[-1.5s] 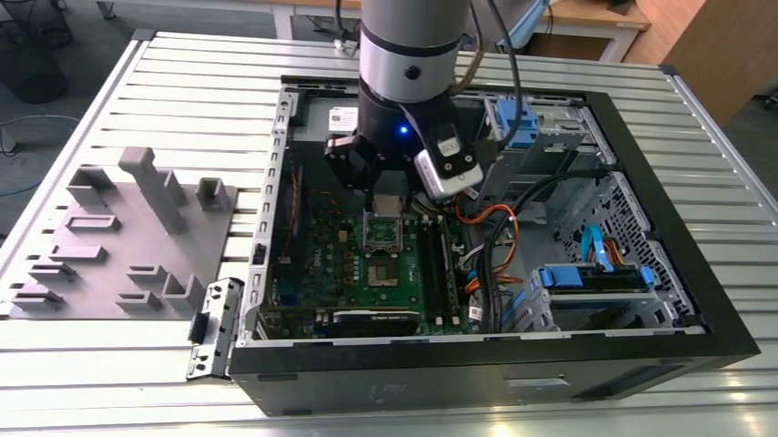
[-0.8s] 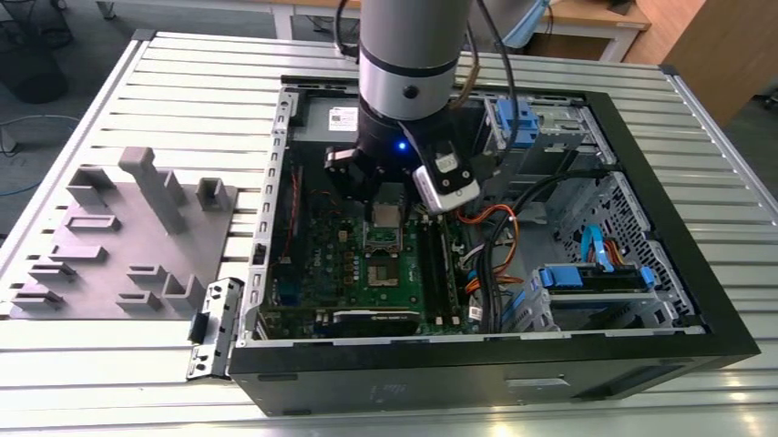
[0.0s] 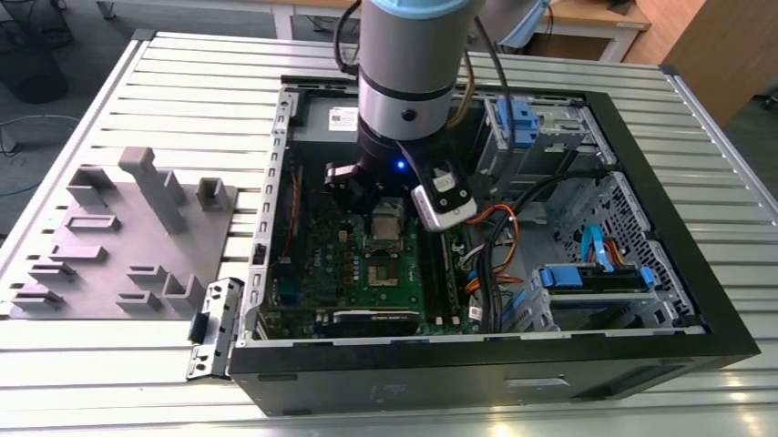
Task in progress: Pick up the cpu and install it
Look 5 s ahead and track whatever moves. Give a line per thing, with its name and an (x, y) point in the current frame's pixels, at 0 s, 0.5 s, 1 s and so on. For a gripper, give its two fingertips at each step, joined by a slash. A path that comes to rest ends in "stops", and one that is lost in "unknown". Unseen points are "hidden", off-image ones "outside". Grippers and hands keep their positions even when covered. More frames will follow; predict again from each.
square silver CPU: (385, 228) (385, 235) (385, 243) (384, 250) (384, 254) (383, 257) (383, 259) (383, 261) stops
gripper: (406, 233)/(375, 233) (406, 241)/(375, 241) (406, 248)/(375, 248) (405, 254)/(375, 254) (405, 258)/(375, 259) (405, 262)/(375, 262) (404, 265)/(375, 265) (404, 266)/(375, 266) (404, 266)/(375, 266) stops

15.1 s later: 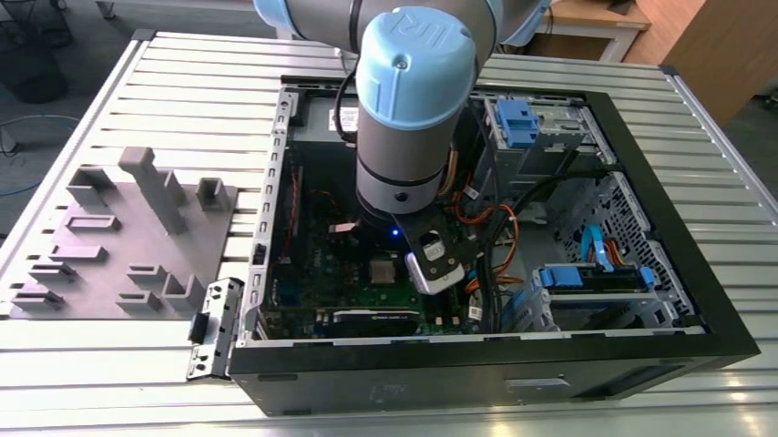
gripper: (407, 278)/(373, 278) (407, 277)/(373, 277) (407, 276)/(373, 276) (407, 275)/(373, 275) (407, 275)/(373, 275) (408, 272)/(373, 272) (408, 272)/(373, 272) (408, 272)/(373, 271) (402, 272)/(378, 272) (395, 272)/(385, 272) (391, 272)/(390, 272)

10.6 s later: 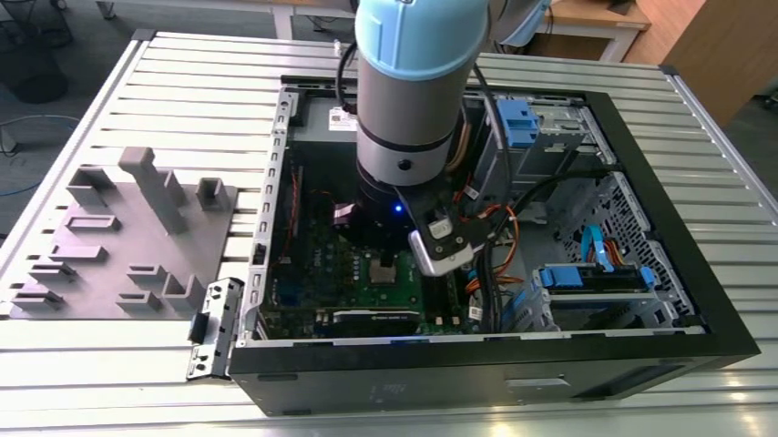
gripper: (393, 266)/(392, 266) (393, 265)/(392, 265) (393, 264)/(392, 264) (393, 264)/(392, 264) (393, 263)/(392, 263) (393, 263)/(393, 263) (394, 262)/(394, 262) (398, 258)/(397, 258) (405, 254)/(404, 254) stops

